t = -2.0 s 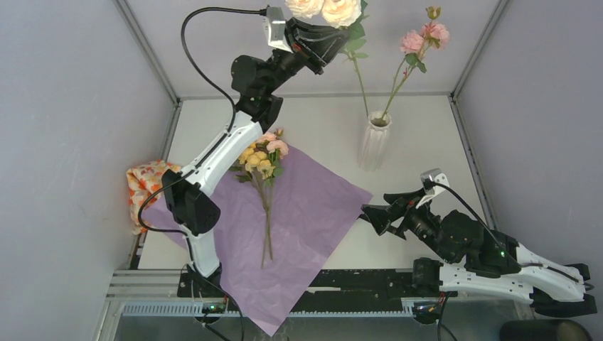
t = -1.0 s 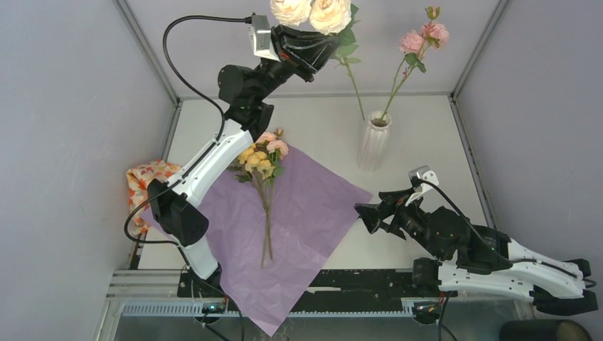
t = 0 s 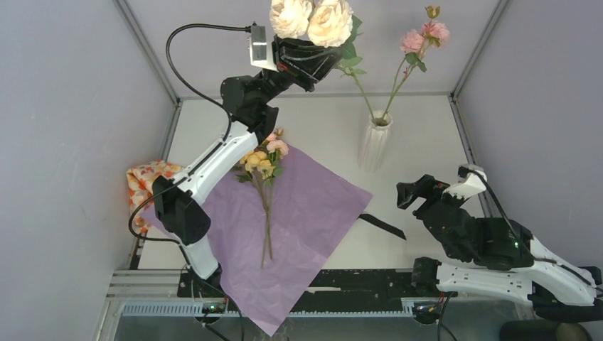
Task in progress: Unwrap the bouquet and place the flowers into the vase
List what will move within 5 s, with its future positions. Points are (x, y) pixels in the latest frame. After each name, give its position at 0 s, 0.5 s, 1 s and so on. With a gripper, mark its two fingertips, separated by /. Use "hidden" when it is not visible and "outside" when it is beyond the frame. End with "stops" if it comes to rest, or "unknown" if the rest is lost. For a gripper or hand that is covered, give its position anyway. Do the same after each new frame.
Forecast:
cream rose stem: (331, 43) (340, 43) (341, 42) (333, 34) (353, 41) (367, 57) (381, 73) (374, 78) (363, 78) stops
pink rose stem: (415, 57) (400, 56) (380, 58) (383, 54) stops
robot's left gripper: (347, 46)/(347, 46) (359, 52)/(359, 52) (356, 43)/(356, 44) (347, 27)/(347, 27) (367, 45)/(367, 46) (366, 42)/(375, 60) (374, 56)/(390, 72) (358, 56)/(380, 71) (307, 28)/(337, 44) (225, 107)/(255, 103) (253, 167)/(274, 165)
robot's right gripper: (401, 183)/(427, 191) (395, 184)/(421, 190) (391, 184)/(417, 189) (392, 183)/(418, 188) (393, 182)/(418, 188) (393, 184)/(417, 189) (398, 186)/(421, 191) (391, 188)/(414, 191) (385, 189)/(408, 190) (327, 183)/(355, 175) (310, 191)/(337, 183)

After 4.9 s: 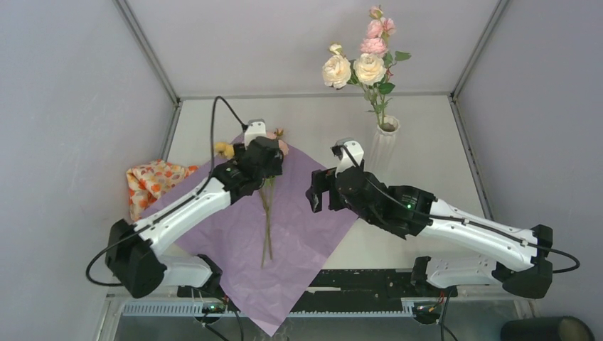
robot's left gripper: (251, 163)/(273, 161) (259, 193)/(272, 192) (267, 224)/(276, 224) (269, 226)/(269, 226) (266, 222)/(266, 222) (264, 231)/(264, 231) (269, 227)/(269, 227) (271, 227)/(271, 227) (272, 229)/(272, 229) (272, 231)/(274, 231) (262, 227)/(270, 225)
robot's right gripper: (309, 191)/(336, 183) (316, 196)/(342, 190) (309, 204)/(335, 198) (305, 208)/(330, 201) (299, 215)/(324, 208) (286, 224)/(309, 216) (277, 224)/(297, 218) (271, 215)/(284, 212) (268, 222)/(275, 221) (269, 221)/(269, 221) (281, 223)/(281, 223)

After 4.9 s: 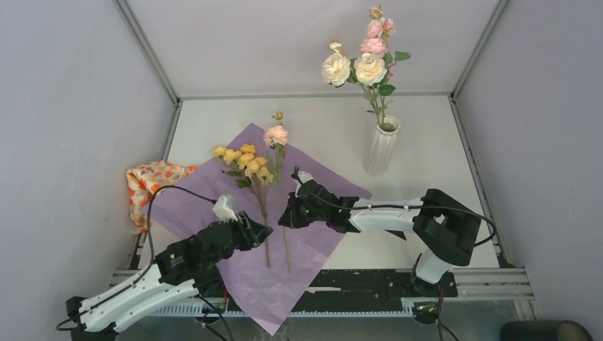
peach rose stem: (279, 169) (261, 176) (258, 179) (261, 178) (263, 180) (280, 184) (287, 187) (287, 184) (309, 167) (363, 132) (428, 88)
robot's left gripper: (264, 230)/(271, 229) (258, 212)/(268, 211) (263, 207)/(270, 207) (272, 209)/(274, 209) (269, 211)/(270, 211) (281, 220)/(281, 220) (288, 226)/(288, 226) (290, 226)/(290, 226) (288, 228)/(291, 231) (280, 224)/(285, 226) (280, 222)/(285, 224)
robot's right gripper: (280, 222)/(280, 222) (274, 237)/(274, 237) (272, 244)/(272, 244) (271, 246)/(271, 246) (278, 236)/(287, 230) (292, 199)/(310, 193) (284, 183)/(299, 177) (282, 181)/(284, 180) (292, 178)/(292, 178) (388, 133)/(388, 133) (476, 78)/(476, 78)

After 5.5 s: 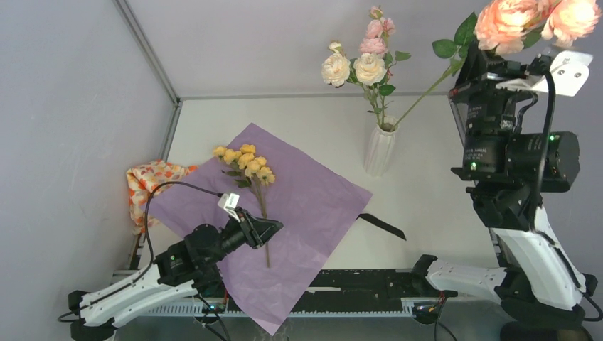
peach rose stem: (499, 41) (464, 40) (433, 43) (418, 61) (405, 72) (404, 75) (407, 73) (411, 70) stops
yellow flower stem: (253, 181) (253, 181) (253, 181) (253, 181) (253, 181) (253, 181) (253, 181) (253, 181) (256, 181) (262, 181) (269, 182)
robot's left gripper: (279, 222)/(282, 223) (279, 222)/(281, 223) (279, 223)/(281, 223) (281, 223)/(283, 224) (281, 224)/(283, 225) (276, 222)/(280, 223) (252, 226)/(258, 225) (261, 235)/(268, 233) (275, 236)/(279, 236) (284, 235)/(284, 235) (271, 233)/(271, 233)
robot's right gripper: (475, 40)/(475, 40) (452, 20)/(452, 20) (432, 40)/(432, 40) (411, 71)/(411, 71) (393, 78)/(413, 80) (402, 80)/(431, 85) (429, 100)/(457, 105) (411, 120)/(436, 121) (407, 129)/(430, 128) (366, 150)/(386, 145) (310, 191)/(331, 183)

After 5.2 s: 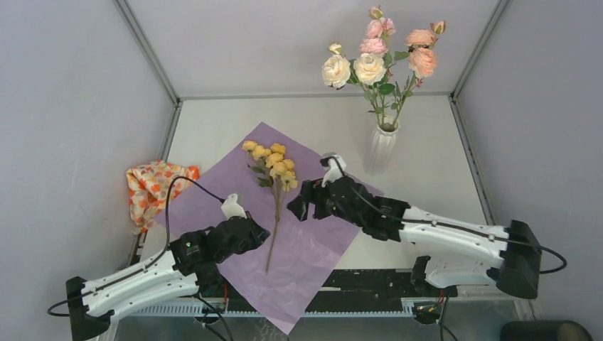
yellow flower stem: (272, 182) (272, 182) (271, 181) (268, 180) (263, 180) (260, 187) (256, 207) (257, 209) (266, 208) (275, 208) (283, 207)
robot's left gripper: (268, 232)/(268, 232) (263, 235)/(263, 235) (258, 239)/(259, 239) (256, 241)/(260, 240) (257, 237)/(263, 235) (247, 226)/(259, 220) (252, 215)/(262, 210) (261, 214)/(269, 210) (273, 211)/(273, 211) (277, 218)/(277, 218) (295, 229)/(296, 229)
robot's right gripper: (288, 205)/(309, 199) (270, 225)/(286, 222) (269, 212)/(283, 211) (274, 208)/(277, 208) (275, 207)/(275, 207) (279, 206)/(279, 206) (279, 232)/(279, 232) (274, 235)/(274, 235) (273, 238)/(273, 237) (277, 219)/(295, 210) (286, 200)/(305, 194)

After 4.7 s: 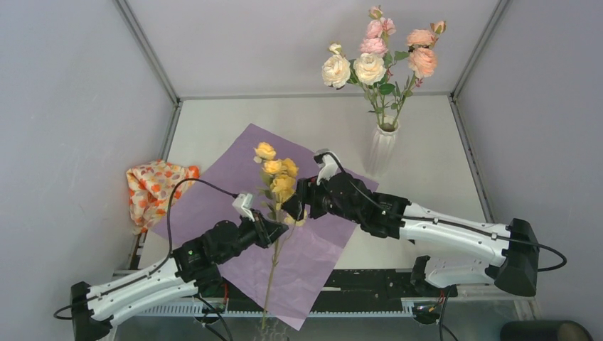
yellow flower stem: (279, 207) (286, 207) (296, 202) (316, 185) (359, 157) (489, 120) (527, 123) (518, 101) (494, 87) (468, 83) (443, 79)
robot's left gripper: (286, 225)/(287, 225) (298, 230)/(298, 230) (299, 233)/(299, 233) (289, 220)/(295, 224) (268, 210)/(275, 213) stops
robot's right gripper: (282, 206)/(301, 199) (285, 203)/(303, 197) (287, 204)/(293, 202) (295, 197)/(297, 197) (355, 143)/(357, 143) (472, 111)/(474, 112) (524, 107)/(527, 108) (504, 96)/(507, 97) (480, 83)/(483, 84) (452, 85)/(454, 85) (431, 87)/(433, 88)

